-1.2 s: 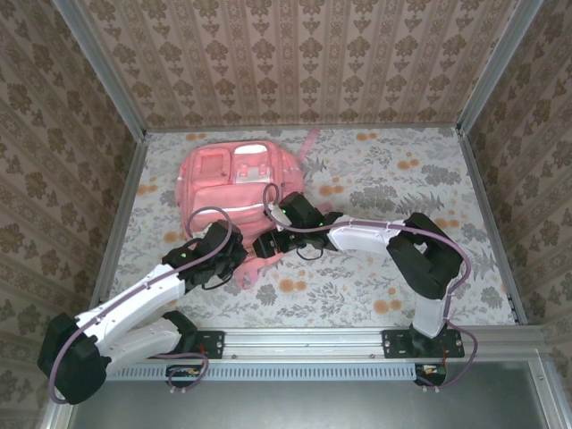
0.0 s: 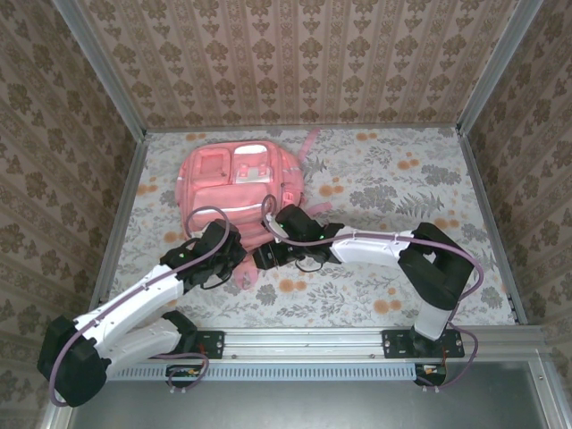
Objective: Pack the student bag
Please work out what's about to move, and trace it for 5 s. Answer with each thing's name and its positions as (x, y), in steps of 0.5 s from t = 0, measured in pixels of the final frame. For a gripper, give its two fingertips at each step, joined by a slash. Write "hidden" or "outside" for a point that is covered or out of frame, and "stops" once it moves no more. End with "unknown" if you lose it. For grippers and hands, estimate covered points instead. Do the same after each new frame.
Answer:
pink backpack: (240, 202) (240, 202) (240, 202) (240, 202) (241, 202) (244, 202) (247, 202) (249, 202) (249, 202) (251, 201) (255, 199)
robot's left gripper: (240, 252)/(240, 252) (240, 252)/(240, 252) (240, 252)/(240, 252) (240, 252)/(240, 252) (238, 250)/(238, 250) (229, 252)/(229, 252) (235, 249)/(235, 249) (235, 225)/(251, 215) (151, 214)/(183, 198) (157, 221)/(189, 216) (169, 207)/(200, 205)
robot's right gripper: (255, 261)/(267, 256) (260, 261)/(272, 253) (253, 259)/(262, 252) (260, 255)/(261, 255) (278, 244)/(279, 244) (307, 212)/(307, 211) (314, 190)/(317, 190) (324, 179)/(347, 178) (370, 188)/(405, 188) (387, 202)/(420, 203) (388, 199)/(419, 201)

